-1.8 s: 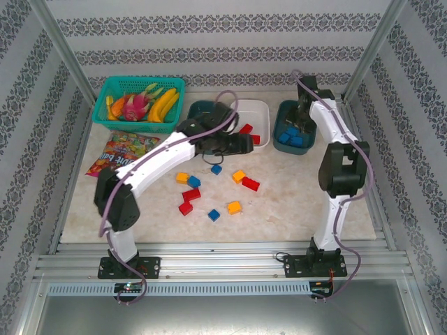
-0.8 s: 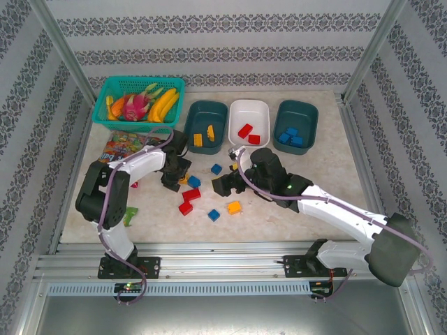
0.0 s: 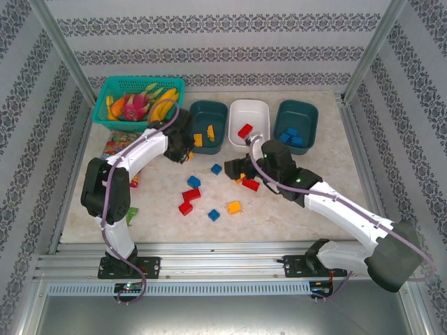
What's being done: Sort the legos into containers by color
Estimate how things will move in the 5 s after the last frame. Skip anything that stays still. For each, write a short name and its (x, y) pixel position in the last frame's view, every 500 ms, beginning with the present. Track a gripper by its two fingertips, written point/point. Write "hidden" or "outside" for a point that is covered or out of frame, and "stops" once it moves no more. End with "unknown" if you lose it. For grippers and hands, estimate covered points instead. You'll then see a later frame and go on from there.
yellow lego brick: (187, 155) (207, 132) (210, 144) stops
blue lego brick: (214, 215) (214, 215) (214, 215) hidden hidden hidden hidden hidden hidden hidden (287, 121)
robot's left gripper: (184, 159)/(188, 152) (206, 133)/(212, 130) (205, 145)/(214, 141) (203, 134)/(217, 128) (165, 167)/(183, 159) (144, 205)/(161, 198) (145, 206)/(161, 198) (150, 201)/(166, 192) (196, 147)/(212, 140) (232, 130)/(249, 126) (249, 118)/(265, 115)
robot's right gripper: (226, 163)/(246, 156) (241, 129)/(262, 132) (241, 131)/(261, 136) (239, 140)/(260, 143) (211, 200)/(228, 190) (207, 219)/(221, 208) (211, 219)/(220, 211) (215, 202)/(221, 198) (278, 133)/(285, 134) (293, 114)/(299, 116) (285, 116)/(293, 120)

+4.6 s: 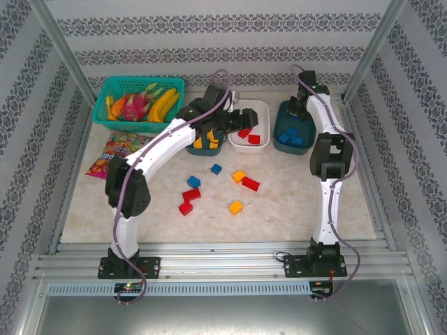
small red lego brick: (186, 208) (186, 208) (186, 208) (186, 208) (186, 208) (186, 208) (191, 191) (202, 158) hidden hidden hidden
robot's left gripper: (239, 127)/(256, 122) (248, 120)/(264, 116) (229, 142)/(246, 139) (181, 194)/(202, 190) (173, 208)/(194, 203) (176, 214)/(193, 204) (181, 211)/(190, 205) (198, 161)/(208, 156) (234, 133)/(244, 131) (237, 138)/(246, 137) (238, 136)/(252, 134)
robot's right gripper: (292, 114)/(298, 116) (283, 117)/(294, 122) (276, 94)/(291, 99) (236, 169)/(256, 169) (233, 189)/(252, 187) (228, 193)/(246, 191) (228, 194)/(246, 192) (261, 138)/(279, 143) (265, 130)/(283, 137) (273, 133)/(291, 144) (272, 134)/(290, 145)

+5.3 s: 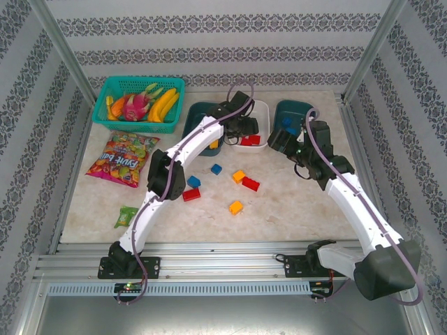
blue lego brick: (217, 169) hidden hidden hidden hidden hidden hidden (295, 119) (295, 124) stops
robot's left gripper: (238, 133)/(253, 130) (202, 129)/(219, 124) (158, 191)/(177, 182) (151, 194)/(170, 184) (153, 194)/(172, 184) (180, 167)/(200, 161) (230, 132)/(249, 128) (250, 125)/(268, 122) (247, 130)/(265, 128) (227, 174)/(244, 181) (228, 199)/(243, 212)
robot's right gripper: (272, 138)/(290, 148) (238, 159)/(258, 157) (212, 177)/(228, 167) (214, 174)/(226, 166) (214, 170)/(219, 167) (235, 142)/(241, 140) (289, 113)/(295, 114) (295, 119)/(301, 123) (290, 112)/(302, 118) (271, 127)/(288, 134) (277, 196)/(293, 207)

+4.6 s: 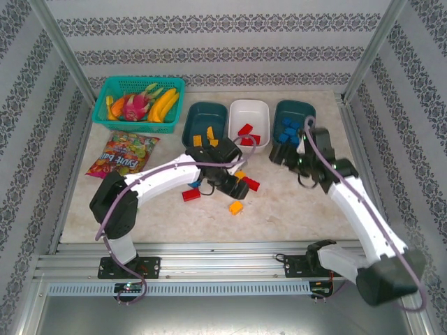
yellow lego brick: (236, 207) (236, 207) hidden hidden hidden (205, 126) stops
blue lego brick: (193, 182) hidden hidden (193, 182) (193, 182) (193, 182) (193, 182) (193, 182) (193, 182) (193, 182) (202, 175)
robot's left gripper: (226, 185)/(242, 194) (227, 201)/(241, 214) (230, 202)/(237, 208) (219, 151)/(228, 153) (204, 125)/(212, 125) (196, 123)/(206, 123) (192, 121)/(206, 119) (156, 155)/(175, 146) (132, 200)/(150, 186) (134, 203)/(151, 189) (148, 195)/(166, 183)
robot's right gripper: (273, 154)/(290, 162) (278, 197)/(293, 210) (277, 197)/(291, 209) (256, 158)/(267, 167) (233, 121)/(245, 128) (228, 119)/(240, 127) (224, 130)/(239, 134) (188, 174)/(203, 167) (186, 186)/(200, 176) (191, 185)/(201, 178) (200, 175)/(206, 171)

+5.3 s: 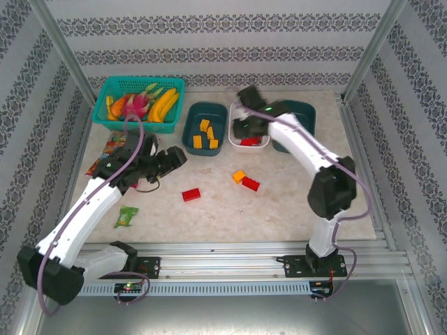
yellow lego brick: (239, 176) (239, 176) (239, 176) (239, 176) (239, 176) (239, 176) (239, 176) (239, 176) (224, 141) (215, 120) (217, 119)
robot's left gripper: (167, 170)/(184, 160) (214, 137)/(231, 129) (238, 128)/(255, 122) (240, 126)/(256, 119) (232, 136)/(249, 129) (221, 167)/(239, 157) (229, 182)/(246, 171) (235, 181)/(243, 176) (224, 150)/(233, 144) (209, 118)/(215, 111) (212, 120)/(219, 111)
robot's right gripper: (237, 134)/(245, 133) (289, 114)/(297, 116) (294, 108)/(301, 109) (293, 110)/(305, 114) (289, 95)/(304, 100) (268, 147)/(287, 152) (262, 184)/(280, 187) (264, 185)/(282, 189) (256, 170)/(272, 173) (235, 121)/(250, 127) (235, 125)/(250, 132)

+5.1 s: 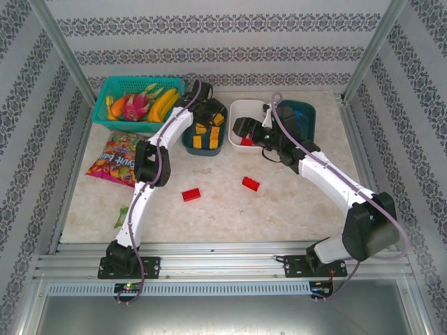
long red lego brick: (251, 184) (251, 184) (251, 184) (251, 184) (253, 179) (256, 157) (259, 134) (261, 123) (263, 129) stops
robot's left gripper: (212, 121)/(220, 110) (206, 107)/(217, 94) (187, 158)/(203, 150) (181, 180)/(197, 175) (181, 185)/(197, 180) (196, 159)/(212, 153) (221, 128)/(236, 121) (221, 123)/(236, 116) (204, 126)/(220, 119) (150, 176)/(168, 167) (129, 207)/(145, 196)
robot's right gripper: (235, 125)/(250, 132) (242, 142)/(259, 147) (248, 185)/(264, 179) (247, 186)/(260, 179) (250, 184)/(254, 181) (256, 137)/(261, 136) (255, 121)/(260, 120) (258, 124)/(265, 123) (252, 117)/(264, 117) (198, 181)/(210, 168) (190, 201)/(195, 180)

